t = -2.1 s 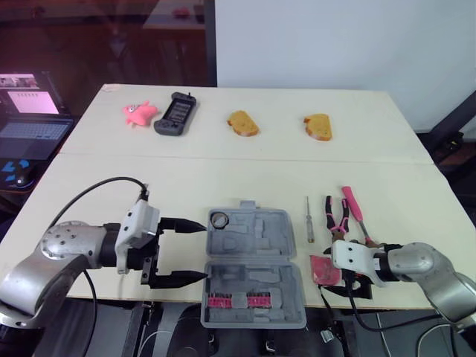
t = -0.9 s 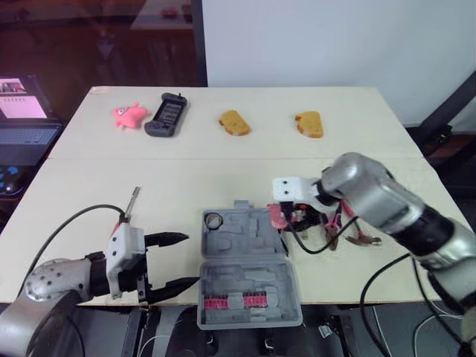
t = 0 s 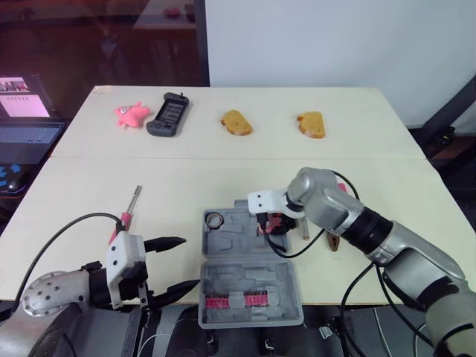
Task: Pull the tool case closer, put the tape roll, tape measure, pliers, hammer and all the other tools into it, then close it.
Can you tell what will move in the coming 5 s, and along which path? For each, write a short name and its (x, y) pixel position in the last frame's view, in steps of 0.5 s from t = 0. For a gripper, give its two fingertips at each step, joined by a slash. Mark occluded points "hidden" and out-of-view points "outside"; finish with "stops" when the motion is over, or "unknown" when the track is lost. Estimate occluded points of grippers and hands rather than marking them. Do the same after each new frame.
left gripper: (187, 240)/(200, 280) (187, 239)/(202, 279) (188, 234)/(200, 274) (190, 230)/(201, 270) (190, 231)/(200, 271) (188, 232)/(198, 271) (160, 224)/(175, 257) (62, 226)/(88, 243) (24, 227)/(55, 240) (88, 207)/(107, 231) (149, 204)/(156, 235)
right gripper: (272, 213)/(271, 234) (271, 206)/(271, 231) (256, 192)/(257, 222) (264, 208)/(263, 224) (270, 209)/(267, 224) (270, 210)/(267, 224) (295, 183)/(284, 207) (395, 191)/(371, 209) (431, 195)/(403, 209) (391, 181)/(370, 201) (352, 201)/(340, 233)

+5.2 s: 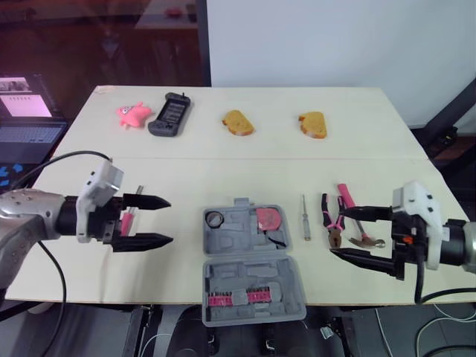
pink and black pliers: (334, 222) (336, 223) (338, 224) (336, 223) (337, 223) (332, 213) (323, 195) (315, 178) (271, 184) (247, 224) (244, 234)
left gripper: (171, 205)/(173, 239) (184, 216)/(184, 256) (204, 205)/(200, 248) (215, 207)/(211, 250) (208, 214)/(209, 258) (203, 216)/(206, 259) (199, 215)/(203, 257) (195, 214)/(200, 254) (179, 216)/(187, 254) (158, 229)/(171, 265) (155, 234)/(171, 269)
right gripper: (338, 213)/(329, 250) (335, 215)/(324, 253) (356, 229)/(333, 253) (366, 240)/(337, 252) (350, 230)/(328, 243) (341, 218)/(324, 229) (335, 203)/(322, 213) (330, 188)/(321, 196) (290, 187)/(286, 197) (271, 217)/(268, 227) (262, 228)/(260, 237)

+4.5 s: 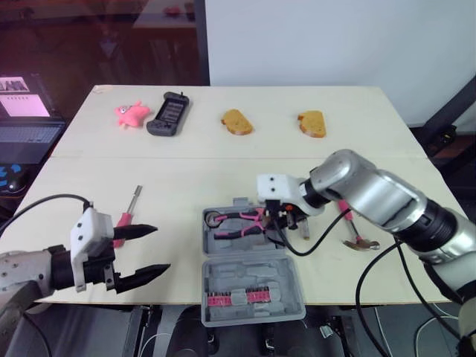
pink and black pliers: (247, 224) (244, 234) (241, 235) (239, 237) (237, 240) stops
right gripper: (271, 217)/(268, 227) (262, 228)/(260, 237) (258, 229)/(256, 238) (255, 231)/(253, 240) (253, 232)/(252, 242) (250, 231)/(249, 244) (238, 219)/(238, 239) (230, 218)/(229, 232) (234, 231)/(233, 235) stops

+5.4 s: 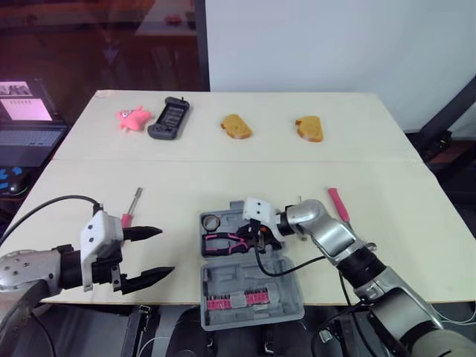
pink tape measure: (264, 221) (264, 221) (264, 221) (264, 221) (264, 221) (264, 221) (264, 221) (264, 221) (265, 220) (264, 215) (266, 208)
pink and black pliers: (236, 243) (235, 244) (234, 244) (234, 245) (235, 244) (235, 244) (235, 244) (235, 244) (236, 243) (236, 237) (236, 226)
grey tool case: (248, 267) (248, 268) (248, 268) (248, 268) (248, 268) (248, 268) (248, 268) (249, 268) (249, 267) (247, 259) (245, 247)
left gripper: (163, 231)/(175, 268) (164, 233)/(176, 268) (165, 235)/(177, 271) (166, 237)/(178, 273) (164, 231)/(178, 266) (144, 246)/(152, 280) (170, 268)/(171, 271) (189, 267)/(189, 270) (204, 264)/(204, 267) (206, 254)/(206, 257) (207, 239)/(207, 241)
right gripper: (236, 231)/(235, 235) (234, 242)/(232, 248) (233, 245)/(231, 249) (231, 247)/(230, 251) (237, 241)/(236, 245) (292, 231)/(292, 234) (309, 252)/(309, 255) (294, 253)/(294, 255) (282, 252)/(282, 254) (280, 246)/(281, 249) (277, 239)/(278, 241)

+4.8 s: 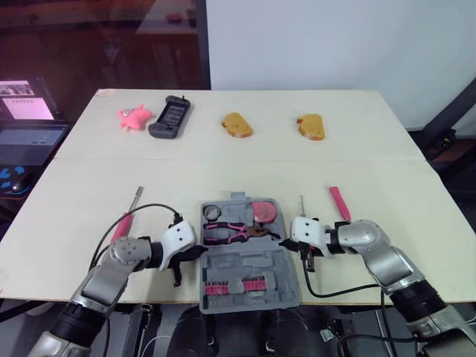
pink tape measure: (264, 212) (265, 203) (266, 197) (267, 196) (268, 199) (269, 199) stops
pink and black pliers: (236, 233) (236, 221) (237, 214) (238, 213) (239, 215) stops
grey tool case: (246, 254) (245, 241) (246, 233) (248, 232) (248, 235) stops
left gripper: (207, 248)/(207, 251) (208, 233)/(207, 235) (210, 225)/(209, 227) (211, 224)/(211, 226) (212, 227)/(211, 229) (213, 227)/(212, 229) (214, 227)/(214, 230) (208, 226)/(208, 228) (182, 222)/(182, 224) (207, 226)/(206, 228) (214, 226)/(213, 228)
right gripper: (279, 243)/(280, 245) (277, 233)/(277, 235) (277, 226)/(278, 228) (278, 225)/(279, 227) (279, 227)/(280, 229) (280, 228)/(281, 230) (281, 229)/(282, 231) (285, 230)/(286, 232) (298, 229)/(299, 232) (290, 234)/(290, 236) (285, 233)/(286, 235)

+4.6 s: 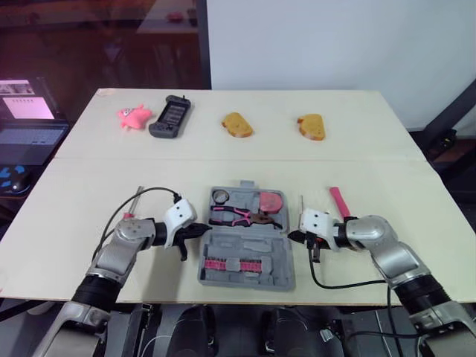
thin clear tester screwdriver: (303, 220) (306, 221) (308, 221) (314, 221) stops
left gripper: (212, 227)/(211, 229) (214, 226)/(214, 228) (213, 225)/(212, 227) (195, 221)/(194, 224) (141, 212)/(149, 231) (61, 219)/(81, 244) (75, 209)/(91, 237) (134, 198)/(146, 231) (184, 199)/(193, 234) (191, 203)/(203, 237) (189, 205)/(202, 238)
right gripper: (287, 235)/(288, 237) (285, 232)/(286, 234) (288, 228)/(288, 231) (308, 221)/(309, 224) (352, 214)/(345, 230) (402, 211)/(386, 233) (395, 202)/(377, 226) (360, 193)/(343, 219) (330, 187)/(313, 212) (320, 198)/(308, 215) (316, 210)/(308, 219)

